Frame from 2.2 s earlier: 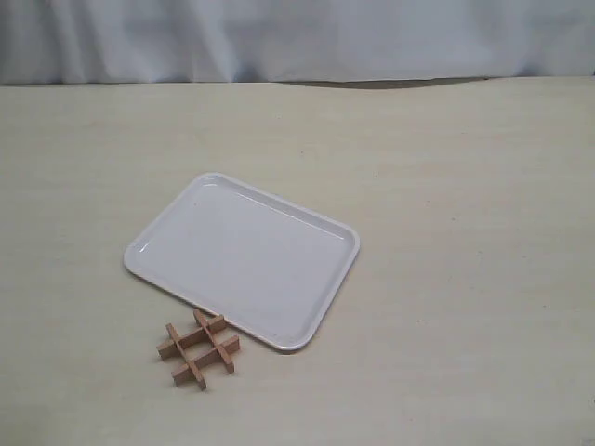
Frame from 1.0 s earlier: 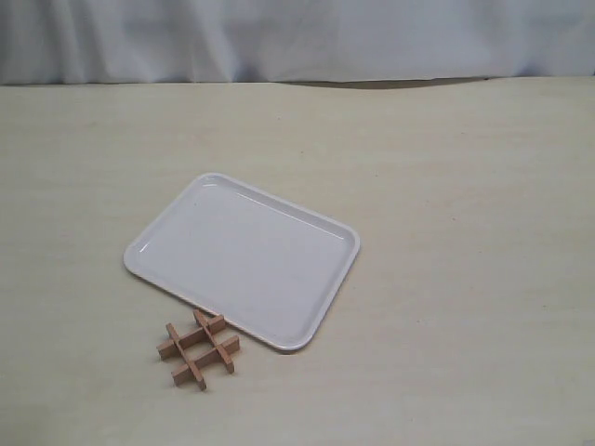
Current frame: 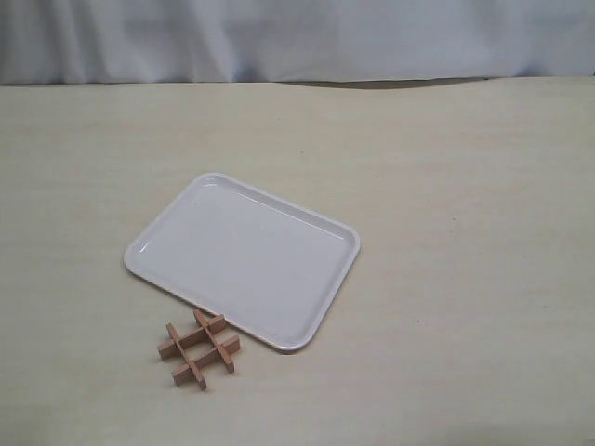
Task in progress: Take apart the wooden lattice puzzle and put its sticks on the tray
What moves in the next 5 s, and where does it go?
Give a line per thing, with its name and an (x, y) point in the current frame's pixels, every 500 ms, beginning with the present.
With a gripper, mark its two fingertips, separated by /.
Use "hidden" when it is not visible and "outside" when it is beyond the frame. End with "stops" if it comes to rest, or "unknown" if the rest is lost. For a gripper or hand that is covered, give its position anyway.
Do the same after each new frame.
notched wooden stick: (214, 341) (214, 341) (214, 341) (214, 341) (206, 340) (198, 332) (204, 256) (237, 240) (275, 242) hidden (305, 243)
notched wooden stick: (192, 337) (192, 337) (192, 337) (192, 337) (186, 340) (178, 344) stops
robot's right gripper: outside (495, 138)/(500, 137) (306, 347)/(309, 343) (224, 397)/(253, 360) (214, 371)/(229, 351) (219, 356)/(223, 351) (210, 286)/(215, 280) (315, 241)/(319, 238) (308, 246)/(330, 230) (247, 295)/(272, 261) (202, 409)/(223, 365)

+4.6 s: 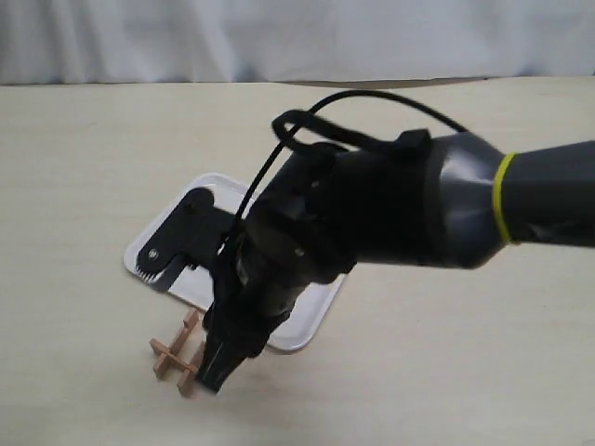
notched wooden stick: (180, 362) (180, 362) (168, 353) (173, 293) (220, 208) (258, 214) (255, 227) (255, 227) (255, 227) hidden hidden
robot's right gripper: (229, 335)/(252, 296) (191, 403)/(213, 360) (200, 385)/(204, 378) (174, 334)/(178, 327) (247, 212)/(252, 209) (263, 231)/(270, 227) (229, 227)/(268, 207) (195, 365)/(214, 309) (222, 383)/(215, 326) (218, 385)/(209, 332) (204, 390)/(197, 351)

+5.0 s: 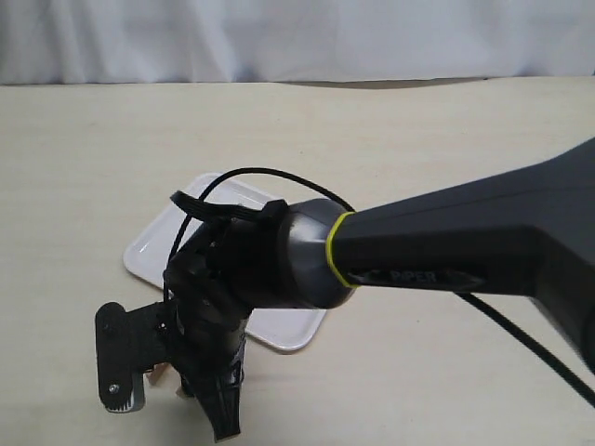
notched wooden stick: (200, 361) (187, 334) (215, 236) (228, 202) hidden hidden hidden hidden hidden hidden hidden
robot's right gripper: (204, 390)/(197, 351) (208, 376)/(208, 371) (179, 179)/(181, 175) (244, 215)/(247, 213) (189, 229)/(233, 204) (181, 224)/(233, 197) (151, 344)/(196, 286) (158, 419)/(187, 327) (172, 393)/(152, 335) (169, 373)/(162, 359) (141, 342)/(140, 337)

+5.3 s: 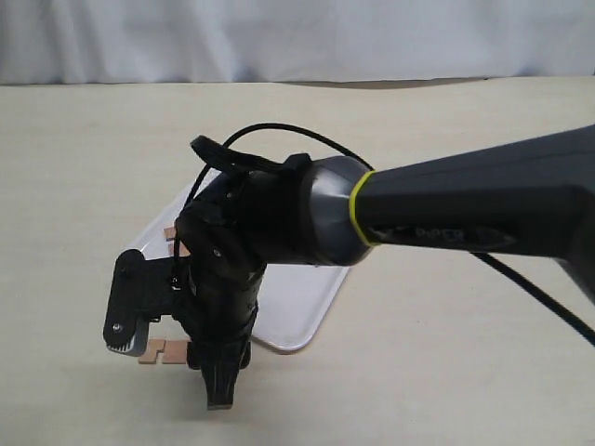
notched wooden stick: (174, 352) (174, 352) (171, 360) (173, 232) (234, 246) stops
robot's right gripper: (209, 369)/(212, 319) (200, 379)/(202, 330) (199, 371)/(200, 343) (190, 262)/(204, 239) (227, 258)/(256, 234) (225, 237)/(241, 222) (369, 216)/(373, 214) outside outside outside outside

